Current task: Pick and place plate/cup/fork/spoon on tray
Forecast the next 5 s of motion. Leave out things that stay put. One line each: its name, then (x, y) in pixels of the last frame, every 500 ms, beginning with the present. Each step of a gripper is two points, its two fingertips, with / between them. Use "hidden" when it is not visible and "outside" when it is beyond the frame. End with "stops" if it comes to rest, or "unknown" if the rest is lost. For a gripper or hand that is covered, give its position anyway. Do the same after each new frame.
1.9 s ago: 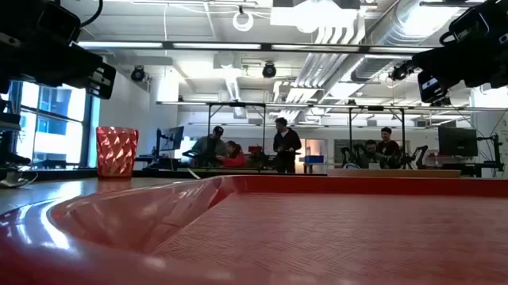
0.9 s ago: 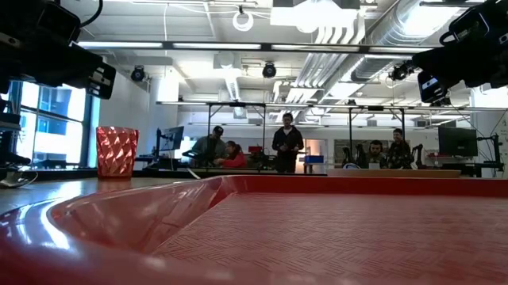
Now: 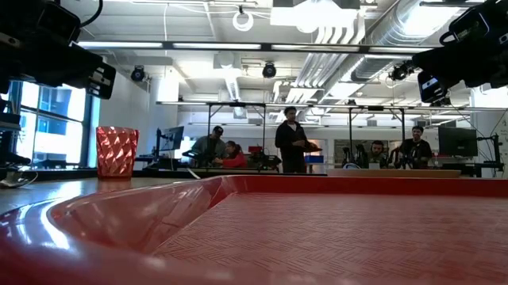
robot's left gripper: (101, 61)/(101, 61) (101, 61)/(101, 61) (101, 61)/(101, 61) (103, 50)/(103, 50) (106, 29)/(106, 29) (136, 34)/(136, 34) (150, 52)/(151, 51) (204, 70)/(210, 63) (294, 98)/(303, 93) (328, 149)/(338, 147) (326, 169)/(336, 167)
robot's right gripper: (415, 60)/(415, 60) (415, 60)/(415, 60) (415, 60)/(415, 60) (415, 60)/(415, 60) (402, 68)/(402, 68) (394, 72)/(394, 72) (390, 78)/(390, 81) (389, 79)/(392, 91) (390, 103)/(396, 110) (394, 106)/(402, 112) (394, 108)/(401, 114)

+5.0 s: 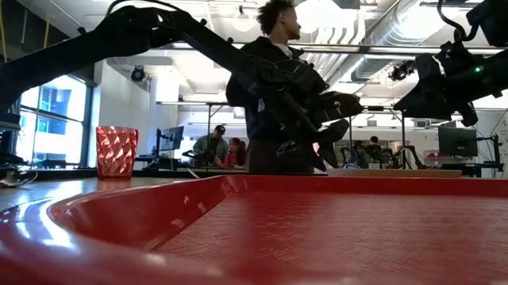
pale pink plate: (394, 174) (392, 171) (381, 167) (384, 160) (419, 166) (473, 182) (465, 184) (456, 185) (451, 186) stops
robot's left gripper: (326, 169)/(336, 167) (324, 173)/(332, 172) (323, 176)/(323, 176) (329, 150)/(329, 150) (371, 130)/(371, 130) (430, 142)/(432, 142) (405, 136)/(413, 137) (352, 133)/(362, 138) (294, 109)/(299, 112) (235, 77)/(237, 76) (207, 30)/(209, 28)
robot's right gripper: (394, 108)/(401, 114) (385, 80)/(390, 88) (384, 78)/(389, 85) (383, 79)/(387, 87) (384, 35)/(382, 48) (382, 49)/(381, 62) (375, 58)/(376, 70) (369, 86)/(372, 95) (344, 105)/(348, 111) (292, 116)/(298, 118) (243, 137)/(249, 137)

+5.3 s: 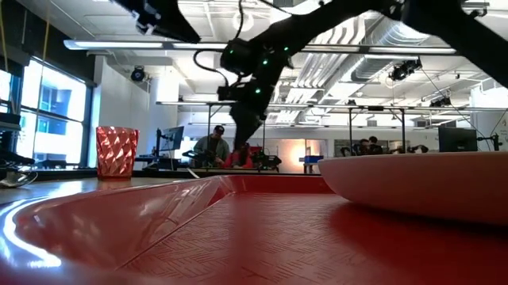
robot's left gripper: (198, 43)/(199, 42) (185, 45)/(187, 45) (186, 65)/(188, 66) (189, 72)/(191, 73) (192, 65)/(194, 66) (192, 67)/(194, 67) (192, 65)/(194, 66) (191, 62)/(193, 63) (174, 74)/(180, 75) (203, 99)/(210, 100) (183, 112)/(190, 112)
robot's right gripper: (234, 148)/(237, 146) (213, 162)/(220, 162) (223, 167)/(227, 166) (232, 171)/(232, 169) (240, 183)/(238, 181) (241, 182)/(241, 182) (231, 175)/(233, 174) (229, 162)/(231, 163) (245, 124)/(246, 126) (298, 105)/(300, 107) (328, 107)/(330, 110)

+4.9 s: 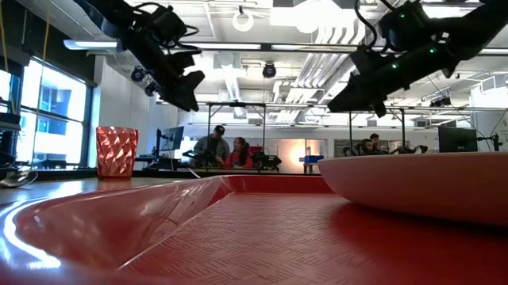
red faceted cup: (117, 152) (117, 152) (117, 152) (117, 152) (117, 152) (132, 145) (151, 135) (221, 105) (255, 116) (271, 130) (273, 135)
robot's left gripper: (190, 111)/(197, 110) (166, 117)/(174, 117) (147, 111)/(154, 112) (116, 112)/(132, 116) (104, 125)/(120, 130) (105, 141)/(113, 145) (141, 122)/(142, 122) (225, 87)/(225, 87) (254, 110)/(254, 109) (271, 130)/(271, 129) (267, 129)/(268, 127)
robot's right gripper: (328, 107)/(329, 109) (329, 110)/(330, 112) (330, 112)/(331, 114) (330, 112)/(331, 115) (333, 118)/(335, 120) (334, 118)/(335, 120) (333, 118)/(335, 120) (331, 114)/(333, 116) (329, 109)/(330, 112) (333, 118)/(335, 121) (347, 111)/(348, 115)

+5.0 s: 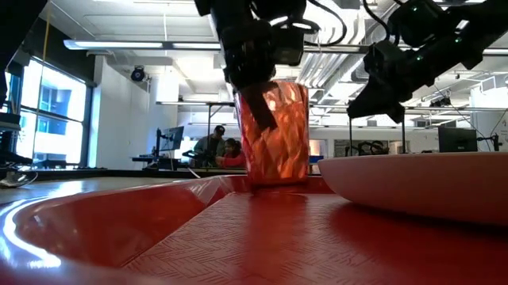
metal fork: (208, 178) (208, 178) (208, 178) (208, 178) (208, 178) (208, 178) (209, 178) (213, 177) (231, 147) (280, 76) (299, 44)
robot's left gripper: (267, 129)/(268, 127) (296, 89)/(296, 82) (295, 67)/(298, 62) (263, 106)/(267, 104) (226, 143)/(229, 144) (229, 153)/(230, 155) (221, 179)/(222, 182) (217, 185)/(217, 186) (232, 148)/(232, 148) (264, 86)/(263, 86) (286, 33)/(285, 34)
robot's right gripper: (347, 111)/(348, 115) (357, 109)/(358, 112) (363, 118)/(365, 121) (369, 124)/(370, 127) (367, 124)/(369, 127) (356, 111)/(357, 114) (352, 106)/(353, 108) (351, 105)/(353, 108) (342, 101)/(343, 104) (326, 21)/(325, 27) (327, 13)/(327, 27)

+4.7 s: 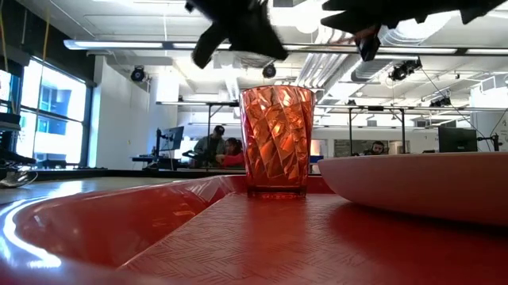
metal fork: (300, 48) (298, 42) (298, 38) (303, 43) (323, 56) (397, 97) (438, 126) (460, 120) hidden hidden hidden
robot's left gripper: (287, 57)/(287, 57) (279, 30)/(279, 31) (286, 41)/(286, 42) (291, 46)/(291, 46) (279, 60)/(280, 63) (246, 87)/(247, 90) (242, 79)/(242, 81) (232, 71)/(233, 73) (232, 69)/(232, 70) (239, 64)/(239, 66) (230, 84)/(230, 86)
robot's right gripper: (324, 6)/(321, 18) (317, 2)/(317, 16) (299, 39)/(299, 40) (308, 55)/(308, 55) (332, 62)/(332, 62) (408, 102)/(408, 102) (451, 134)/(451, 134) (480, 128)/(480, 128) outside outside outside

